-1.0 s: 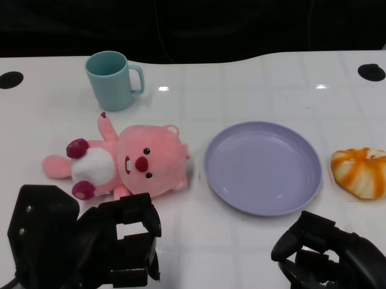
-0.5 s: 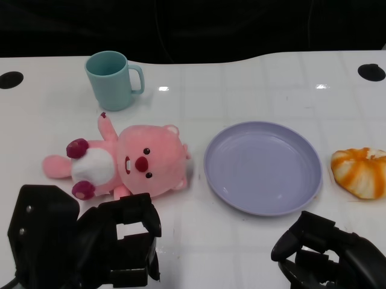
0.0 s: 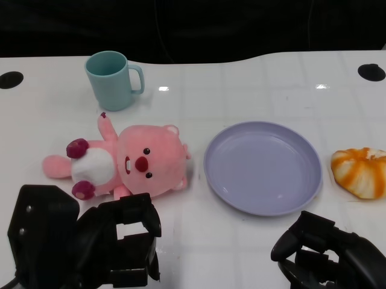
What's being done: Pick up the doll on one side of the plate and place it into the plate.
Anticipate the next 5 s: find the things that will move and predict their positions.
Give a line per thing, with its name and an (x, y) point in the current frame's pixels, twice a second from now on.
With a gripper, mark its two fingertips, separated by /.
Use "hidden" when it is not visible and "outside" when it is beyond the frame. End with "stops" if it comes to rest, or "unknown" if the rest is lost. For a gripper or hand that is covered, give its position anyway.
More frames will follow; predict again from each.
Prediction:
left gripper: (159, 280)/(160, 237) (165, 261)/(165, 218) (168, 229)/(169, 177) (157, 208)/(155, 132) (129, 193)/(132, 106) (114, 185)/(126, 109) (106, 183)/(121, 122) (108, 183)/(120, 135) (110, 178)/(118, 142) (108, 181)/(117, 143) (109, 182)/(120, 135)
right gripper: (279, 262)/(273, 259) (279, 262)/(273, 259) (279, 265)/(272, 262) (279, 269)/(272, 266) (278, 276)/(271, 273) (275, 280)/(269, 277) (273, 283)/(267, 280) (271, 288)/(264, 284) (272, 288)/(265, 288) stops

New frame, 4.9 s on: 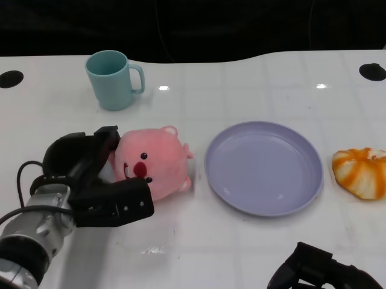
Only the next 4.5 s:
pink plush doll: (124, 167) (142, 141) (180, 125) (214, 138) (248, 150) (256, 148) (254, 141) stops
left gripper: (106, 187)/(117, 140) (122, 162)/(132, 112) (157, 148)/(168, 92) (190, 156)/(207, 104) (224, 165)/(246, 117) (228, 169)/(254, 109) (217, 178)/(239, 106) (210, 197)/(223, 125) (185, 202)/(207, 179) (166, 257)/(173, 223)
right gripper: (274, 288)/(268, 288) (276, 288)/(269, 288) (277, 288)/(270, 288) (274, 288)/(267, 288) (271, 288)/(264, 288) (270, 288)/(263, 288) (274, 286)/(268, 282) (274, 285)/(268, 282) (270, 283)/(264, 280) (270, 281)/(264, 278)

